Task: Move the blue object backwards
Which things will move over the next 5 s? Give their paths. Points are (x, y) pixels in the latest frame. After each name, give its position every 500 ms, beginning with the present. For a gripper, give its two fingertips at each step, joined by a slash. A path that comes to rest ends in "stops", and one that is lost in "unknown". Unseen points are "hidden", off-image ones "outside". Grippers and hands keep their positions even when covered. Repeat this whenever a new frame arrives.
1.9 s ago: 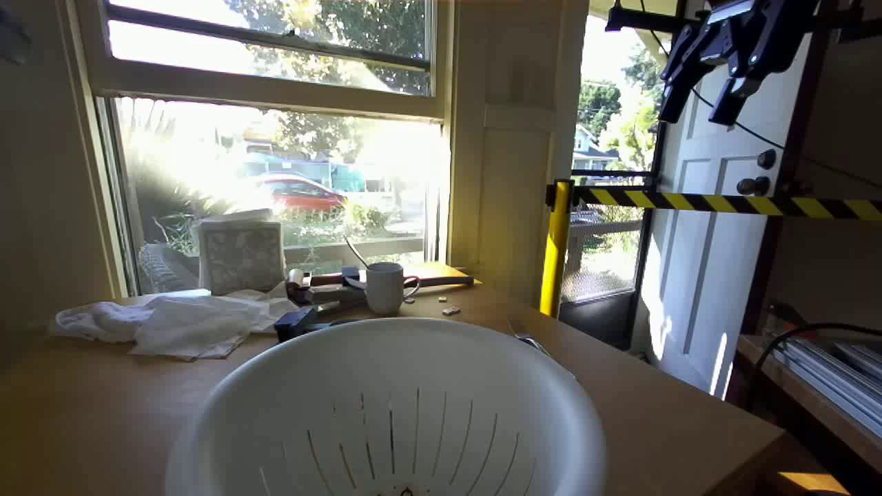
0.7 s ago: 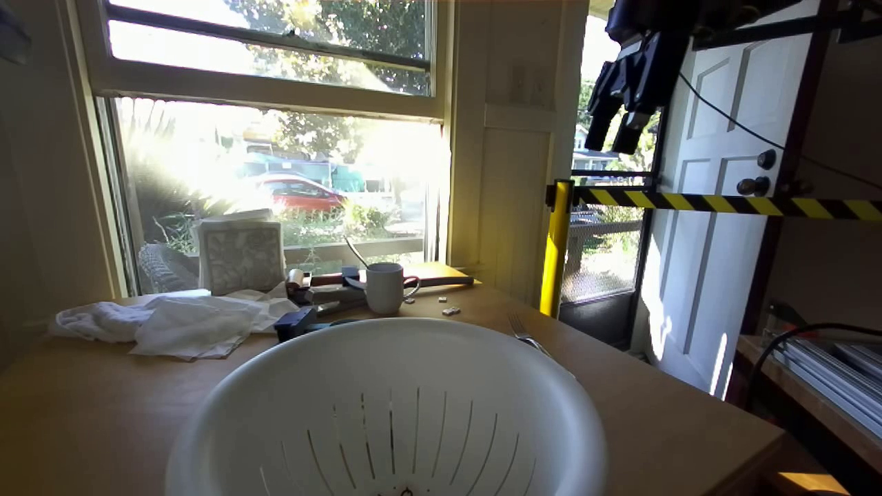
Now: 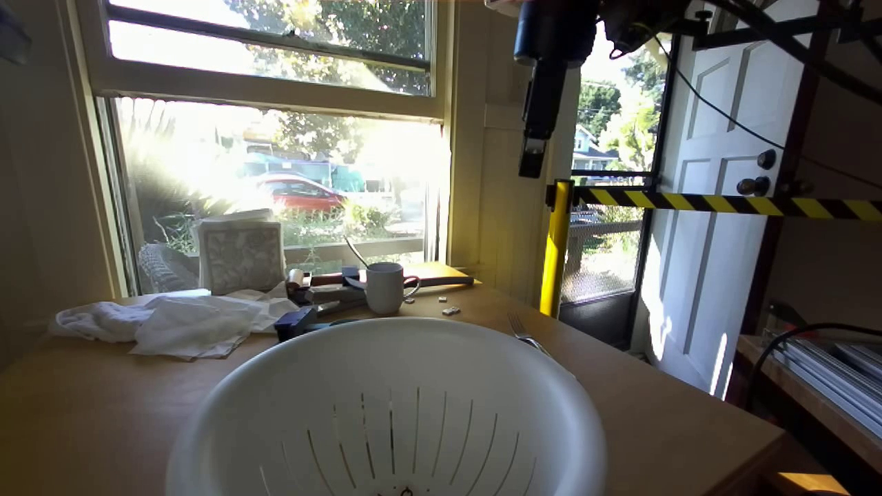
gripper: (524, 168)/(524, 176) (468, 161)/(443, 172) (404, 173)/(387, 187) (393, 177)/(377, 191) (356, 195)/(340, 213) (319, 236)/(305, 260) (317, 262)/(304, 286) (317, 270)/(302, 295) (326, 291)/(307, 319) (356, 297)/(339, 320) (347, 310)/(333, 332)

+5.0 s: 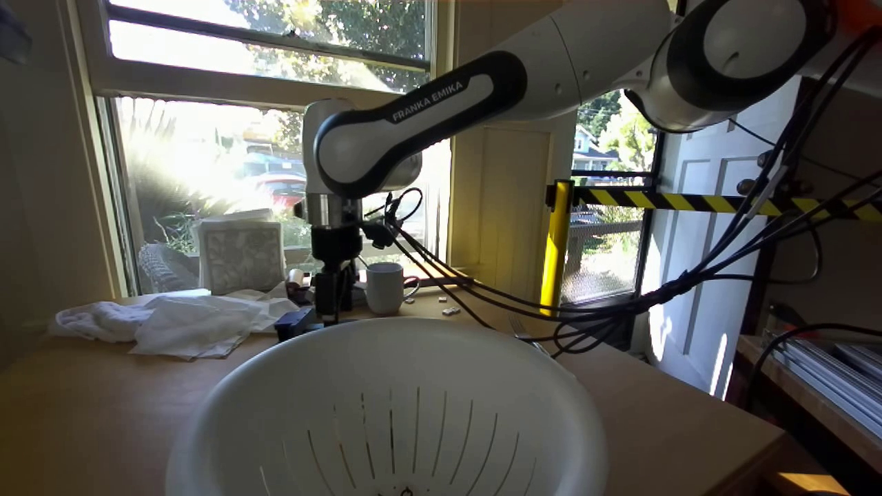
blue tool with black head: (316, 328) (316, 328) (316, 328) (314, 326) (329, 313) (358, 313) (387, 314) (410, 315) (431, 317) (452, 319) (474, 320)
gripper: (347, 310)/(333, 332) (341, 320)/(335, 340) (343, 340)/(341, 351) (345, 335)/(344, 337) (356, 322)/(355, 323) (377, 318)/(376, 319) (413, 322)/(413, 323) (459, 329)/(459, 330) (472, 328)/(473, 329) (483, 336)/(483, 337) (505, 341)/(506, 342)

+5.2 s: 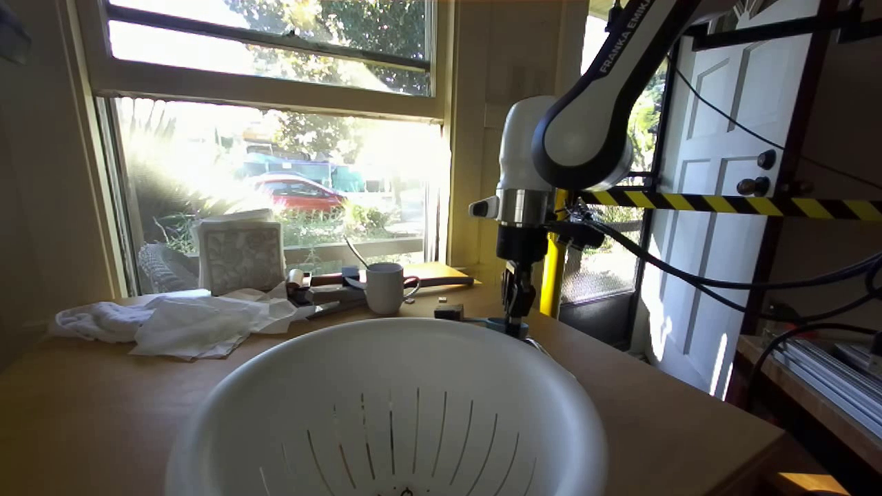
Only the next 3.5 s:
blue tool with black head: (482, 321) (489, 317) (497, 322) (505, 328) (508, 334) stops
gripper: (510, 335)/(511, 336) (513, 332)/(513, 333) (516, 333)/(515, 334) (516, 349)/(515, 350) (517, 357)/(516, 359) (525, 360)/(519, 366) (533, 327)/(513, 343) (574, 246)/(559, 257)

